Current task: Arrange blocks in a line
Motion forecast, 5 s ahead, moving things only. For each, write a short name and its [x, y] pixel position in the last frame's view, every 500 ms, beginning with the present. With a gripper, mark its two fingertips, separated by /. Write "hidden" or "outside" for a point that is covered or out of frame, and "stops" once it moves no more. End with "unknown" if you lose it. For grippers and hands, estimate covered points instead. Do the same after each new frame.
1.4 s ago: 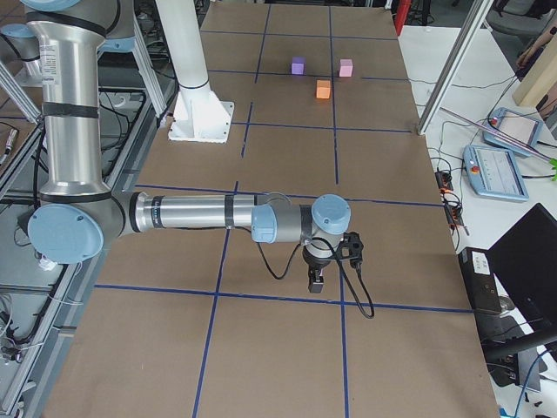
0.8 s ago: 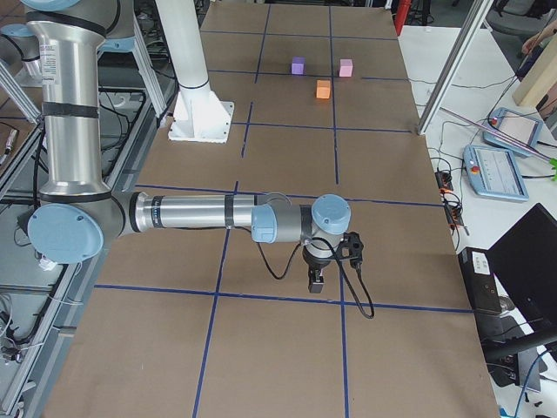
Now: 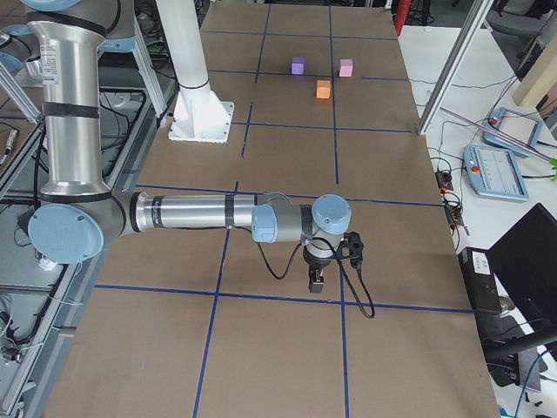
orange block: [323, 89] [323, 89] [323, 89] [323, 89] [325, 86] [328, 81] [329, 76] [328, 70] [326, 64] stops
right gripper: outside outside [328, 80]/[329, 73] [325, 87]/[325, 80] [325, 88]/[325, 80] [326, 86]/[326, 78] [326, 82]/[326, 74] [325, 76]/[325, 69] [323, 70]/[324, 63] stops

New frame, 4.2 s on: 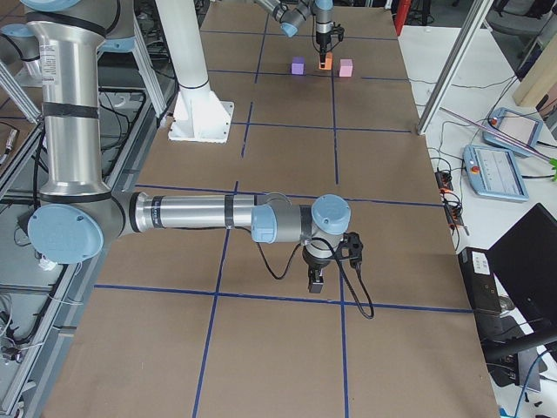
right gripper: [322, 67]/[323, 60] [321, 70]/[322, 62] [319, 72]/[320, 65] [320, 69]/[321, 61] [325, 49]/[325, 42] [330, 30]/[330, 23] [333, 15]/[333, 9] outside outside outside outside

